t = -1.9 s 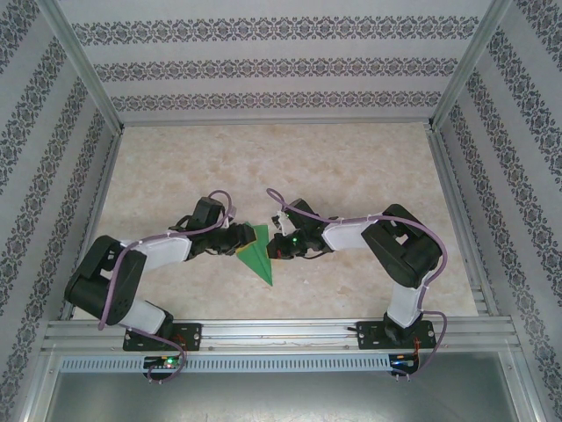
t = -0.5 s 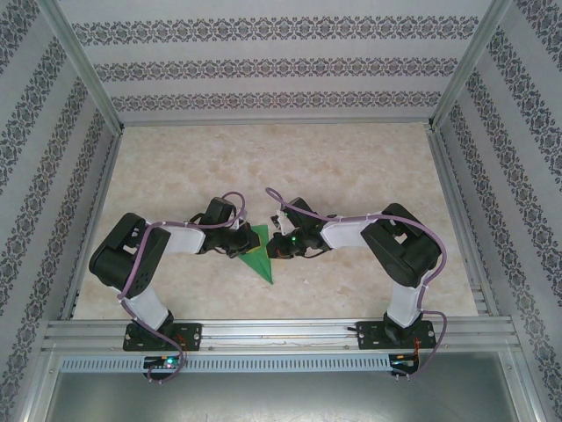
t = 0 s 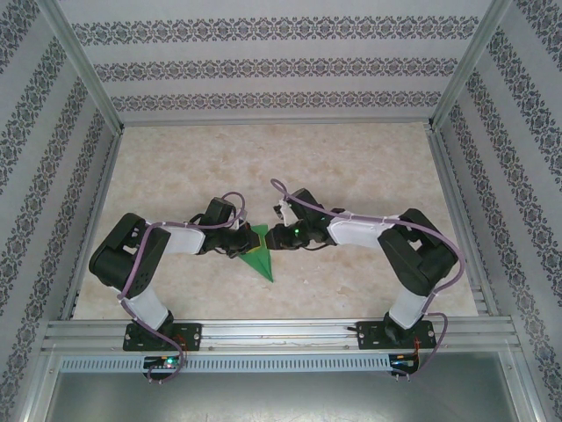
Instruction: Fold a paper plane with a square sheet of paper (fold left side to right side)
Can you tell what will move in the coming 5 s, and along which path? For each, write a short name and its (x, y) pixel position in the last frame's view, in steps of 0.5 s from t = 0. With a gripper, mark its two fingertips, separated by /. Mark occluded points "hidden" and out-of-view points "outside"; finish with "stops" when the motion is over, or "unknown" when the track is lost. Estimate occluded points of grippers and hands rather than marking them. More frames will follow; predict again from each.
robot's right gripper: (266, 245)/(272, 245) (261, 263)/(261, 263) (263, 274)/(263, 274) (265, 278)/(265, 278) (266, 279)/(266, 279) (267, 280)/(267, 280) (266, 283)/(266, 283) (273, 292)/(273, 292) (266, 272)/(266, 272) (263, 265)/(263, 265) (265, 266)/(265, 266)

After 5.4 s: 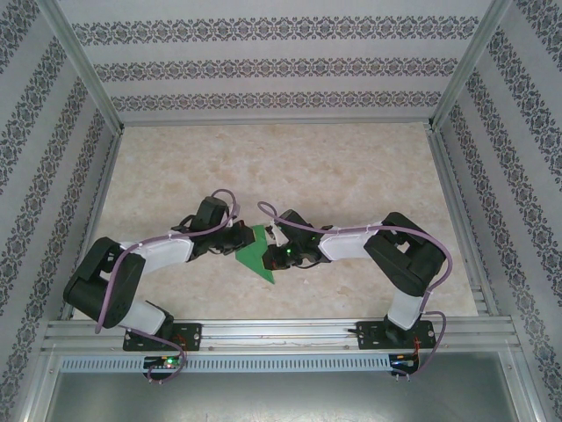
robot's left gripper: (255, 239)/(255, 239) (261, 251)/(262, 251) (260, 251)/(260, 251) (250, 241)/(251, 241) (240, 230)/(240, 230) (227, 214)/(227, 214) (255, 241)/(255, 241) (258, 247)/(258, 247) stops

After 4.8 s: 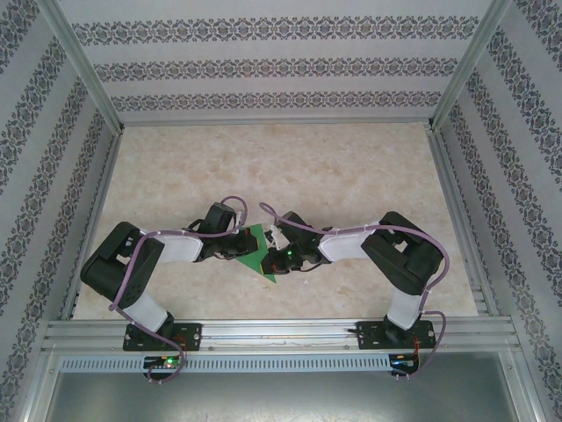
green folded paper: (254, 249) (254, 249) (254, 249) (254, 249) (253, 249) (252, 249) (250, 252) (250, 252) (253, 248) (264, 229) (272, 213)
robot's left gripper: (257, 247)/(257, 247) (257, 247)/(257, 247) (257, 247)/(257, 247) (257, 247)/(257, 247) (257, 247)/(257, 247) (254, 245)/(254, 245) (230, 223)/(231, 223) (220, 218)/(229, 215) (215, 234)/(224, 229) (219, 230)/(228, 225) (226, 213)/(231, 207)
robot's right gripper: (263, 272)/(263, 272) (264, 274)/(264, 274) (269, 279)/(269, 279) (277, 280)/(277, 280) (264, 260)/(264, 260) (264, 264)/(264, 264) (264, 265)/(264, 265) (262, 247)/(270, 246) (259, 254)/(266, 253) (264, 247)/(264, 247) (284, 215)/(284, 215)

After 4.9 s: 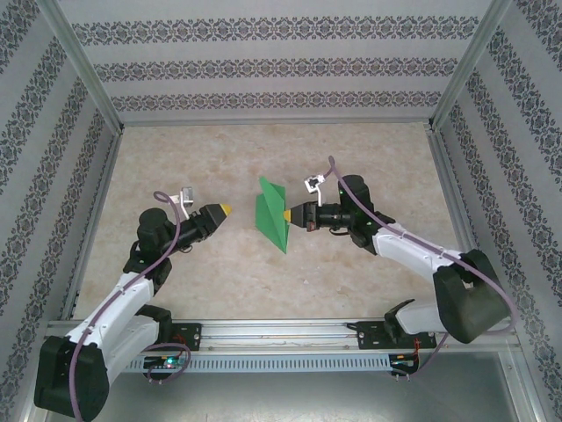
green folded paper: (273, 213) (267, 212) (261, 212) (257, 211) (257, 210) (257, 211) (258, 212) (258, 214) (273, 218) (286, 224) (289, 231)
robot's left gripper: (225, 214)/(230, 209) (247, 209)/(250, 205) (255, 207)/(257, 204) (255, 204)/(255, 204) (254, 203)/(254, 203) (255, 203)/(255, 203) (255, 204)/(256, 203) (250, 208)/(253, 205) (213, 210)/(223, 208) (189, 225)/(203, 220) (190, 226)/(204, 221)
robot's right gripper: (284, 215)/(284, 215) (277, 212)/(277, 212) (269, 217)/(269, 217) (269, 216)/(269, 216) (281, 214)/(286, 214) (263, 230)/(270, 231) (261, 221)/(264, 222) (265, 223)/(265, 223) (281, 222)/(281, 222) (292, 230)/(292, 230) (282, 248)/(293, 238)

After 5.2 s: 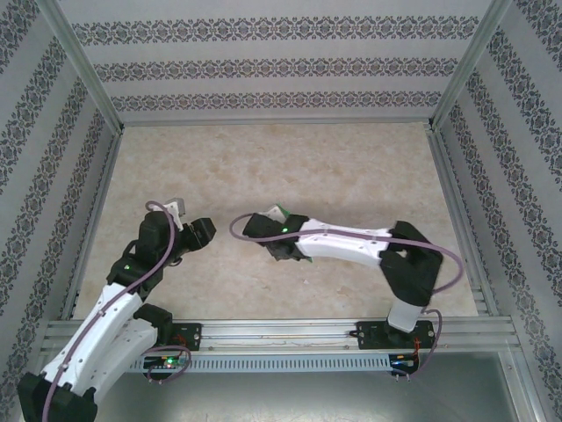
green folded paper: (289, 231) (289, 231) (289, 231) (289, 232) (280, 242) (278, 252) (279, 255) stops
robot's left gripper: (198, 228)/(212, 224) (237, 239)/(249, 234) (263, 231)/(273, 224) (274, 224)/(275, 223) (269, 227)/(269, 227) (271, 237)/(271, 237) (271, 242)/(271, 242) (269, 242)/(271, 242) (245, 235)/(253, 236) (267, 262)/(276, 269) (280, 266)/(290, 275)
robot's right gripper: (281, 244)/(297, 234) (306, 226)/(333, 224) (324, 224)/(349, 231) (329, 225)/(351, 232) (306, 233)/(320, 236) (285, 240)/(295, 240) (282, 240)/(287, 240) (284, 233)/(285, 233) stops

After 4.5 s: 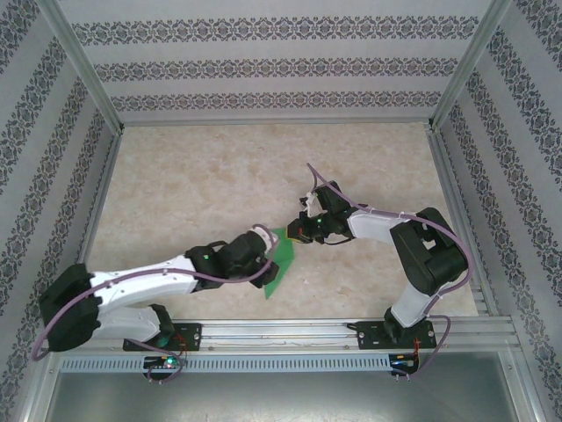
green folded paper: (278, 258) (277, 259) (276, 259) (276, 259) (278, 258) (280, 255) (286, 252) (292, 250) (295, 248) (297, 246) (298, 244)
robot's left gripper: (266, 262)/(275, 268) (280, 266)/(290, 275) (273, 268)/(281, 275) (275, 270)/(278, 273) (272, 273)/(272, 273) (278, 269)/(278, 269) (290, 265)/(290, 265) (293, 263)/(293, 263) (296, 257)/(296, 257) stops
robot's right gripper: (286, 237)/(286, 237) (286, 237)/(286, 237) (286, 236)/(286, 236) (288, 238)/(288, 238) (301, 224)/(307, 227) (326, 230)/(336, 234) (325, 237)/(336, 241) (322, 234)/(332, 239) (311, 238)/(320, 243) (303, 235)/(312, 240) (301, 234)/(309, 239)

